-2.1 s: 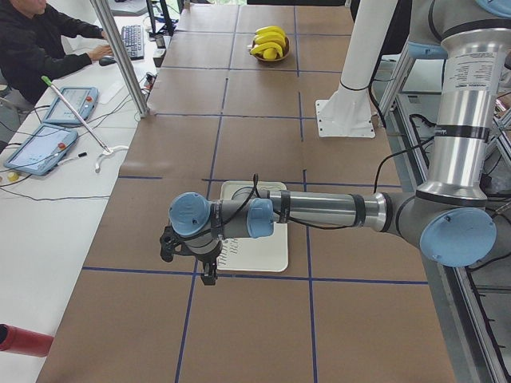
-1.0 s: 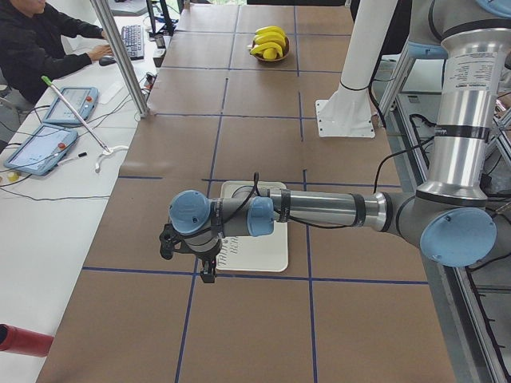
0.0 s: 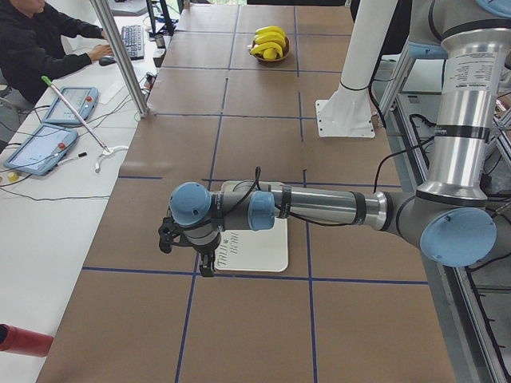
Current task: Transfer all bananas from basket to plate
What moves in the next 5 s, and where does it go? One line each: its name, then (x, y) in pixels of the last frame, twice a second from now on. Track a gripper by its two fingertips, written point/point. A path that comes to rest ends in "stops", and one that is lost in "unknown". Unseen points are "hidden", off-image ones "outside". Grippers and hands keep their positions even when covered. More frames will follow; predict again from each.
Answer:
bright yellow banana: (271, 31) (271, 31) (271, 31) (271, 31) (271, 31) (271, 31) (271, 31) (271, 31) (269, 24) (268, 17) (265, 13)
robot's left gripper: (212, 269)/(214, 240) (212, 269)/(214, 239) (212, 267)/(214, 237) (219, 262)/(220, 233) (225, 261)/(226, 231) (226, 261)/(226, 231) (226, 260)/(226, 230) (225, 259)/(226, 230) (225, 258)/(226, 228) (224, 256)/(225, 227) (225, 252)/(226, 223)
robot's right gripper: outside outside (254, 3)/outside (267, 10)/(266, 5) (276, 21)/(275, 17) (277, 28)/(275, 24) (275, 32)/(274, 28) (274, 34)/(273, 30) (274, 34)/(273, 31) (272, 26)/(272, 24) (267, 10)/(267, 10)

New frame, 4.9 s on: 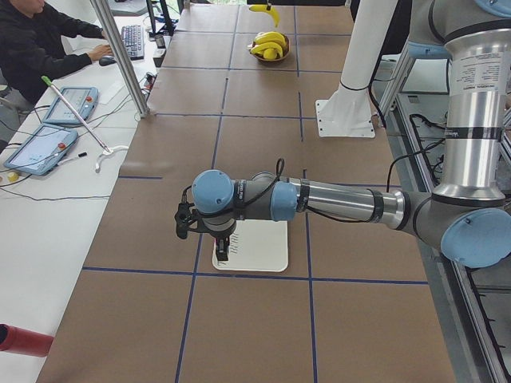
bright yellow banana: (267, 11) (260, 21) (252, 31) (249, 43) (257, 60) (262, 65) (266, 70) (269, 72) (270, 73) (271, 73) (258, 103)
robot's left gripper: (225, 253)/(226, 224) (222, 245)/(224, 216) (215, 212)/(217, 186) (212, 171)/(212, 147) (227, 126)/(223, 104) (240, 94)/(233, 73) (251, 85)/(245, 64) (256, 81)/(251, 61) (260, 79)/(256, 62) (259, 77)/(257, 68) (248, 87)/(245, 79)
robot's right gripper: (268, 13)/(268, 12) (255, 6)/(255, 6) (247, 28)/(247, 27) (250, 43)/(250, 43) (258, 60)/(258, 60) (264, 66)/(264, 67) (266, 70)/(266, 70) (268, 71)/(268, 72) (268, 72)/(268, 73) (269, 68)/(268, 71) (269, 62)/(268, 65)

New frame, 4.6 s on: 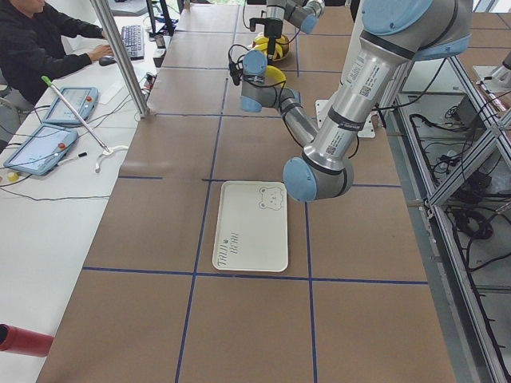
bright yellow banana: (271, 73) (254, 113) (237, 153) (248, 200) (254, 231) (251, 236) (247, 240) stops
robot's left gripper: (258, 77)/(256, 69) (242, 95)/(240, 87) (228, 156)/(226, 148) (240, 217)/(238, 208) (243, 239)/(241, 230) (240, 243)/(237, 234) (240, 244)/(236, 223) (237, 230)/(234, 207) (236, 220)/(232, 197) stops
robot's right gripper: (269, 67)/(268, 70) (268, 60)/(267, 63) (260, 53)/(261, 56) (254, 50)/(256, 51) (253, 50)/(255, 51) (253, 50)/(255, 51) (250, 48)/(253, 48) (256, 43)/(257, 39) (272, 35)/(270, 29) (277, 35)/(275, 27) (278, 40)/(276, 34)

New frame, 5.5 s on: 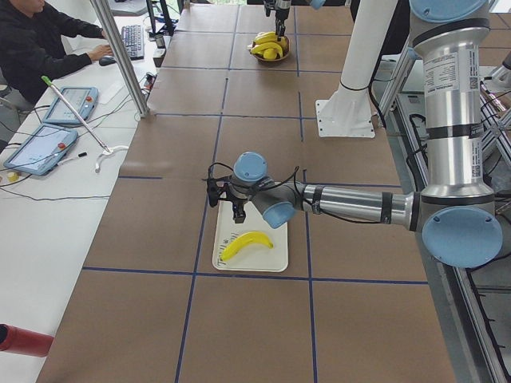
golden yellow banana: (271, 39) (271, 39) (269, 39) (263, 37) (257, 35) (255, 38) (261, 57) (267, 76) (268, 83) stops
robot's left gripper: (235, 218)/(232, 195) (236, 219)/(232, 195) (235, 219)/(232, 195) (235, 218)/(232, 194) (234, 216)/(231, 193) (225, 199)/(221, 176) (224, 167)/(220, 144) (237, 123)/(231, 102) (253, 97)/(248, 77) (260, 93)/(256, 73) (264, 93)/(260, 75)
robot's right gripper: (279, 43)/(277, 37) (278, 45)/(276, 39) (277, 44)/(276, 40) (275, 31)/(274, 28) (268, 21)/(267, 21) (257, 43)/(257, 43) (267, 70)/(267, 70) (273, 84)/(273, 84) (272, 86)/(272, 87) stops

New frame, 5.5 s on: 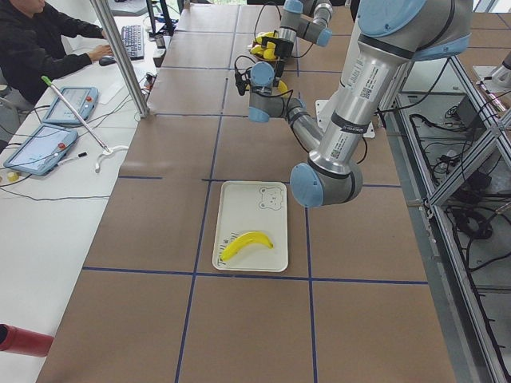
golden yellow banana: (271, 84) (265, 89) (253, 135) (243, 181) (248, 197) (252, 211) (251, 214) stops
robot's left gripper: (261, 87)/(260, 80) (256, 92)/(254, 85) (235, 132)/(233, 125) (237, 189)/(235, 182) (242, 206)/(240, 199) (245, 216)/(243, 209) (245, 221)/(243, 214) (243, 220)/(239, 200) (247, 183)/(243, 163) (245, 158)/(240, 138) (246, 155)/(241, 135)
robot's right gripper: (275, 88)/(274, 89) (277, 83)/(275, 85) (274, 77)/(273, 79) (269, 74)/(269, 76) (268, 73)/(267, 75) (268, 73)/(267, 75) (267, 73)/(266, 75) (264, 70)/(264, 71) (261, 54)/(262, 52) (269, 41)/(267, 36) (273, 29)/(270, 24)

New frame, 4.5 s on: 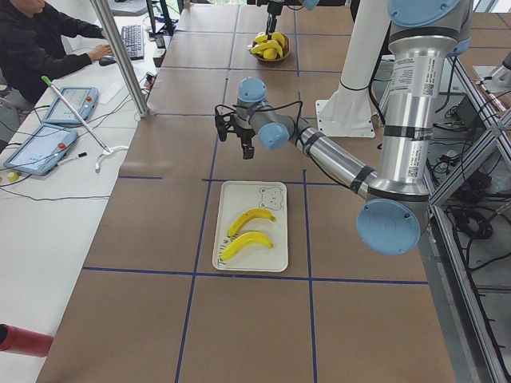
yellow banana: (271, 37) (271, 37) (271, 37) (271, 37) (271, 36) (270, 30) (268, 24) (259, 15) (253, 22) (259, 51) (265, 80)
robot's left gripper: (246, 158)/(240, 139) (246, 155)/(241, 136) (248, 153)/(242, 134) (248, 153)/(243, 133) (248, 153)/(243, 134) (248, 153)/(243, 133) (248, 153)/(243, 133) (249, 152)/(243, 132) (248, 145)/(242, 125) (243, 136)/(238, 116) (239, 120)/(235, 99)
robot's right gripper: (268, 42)/(267, 37) (273, 29)/(270, 24) (273, 29)/(270, 24) (275, 32)/(271, 27) (276, 38)/(272, 33) (277, 40)/(274, 37) (273, 33)/(272, 32) (266, 14)/(264, 14) (245, 23)/(245, 24) (249, 61)/(249, 61) (266, 84)/(265, 84)

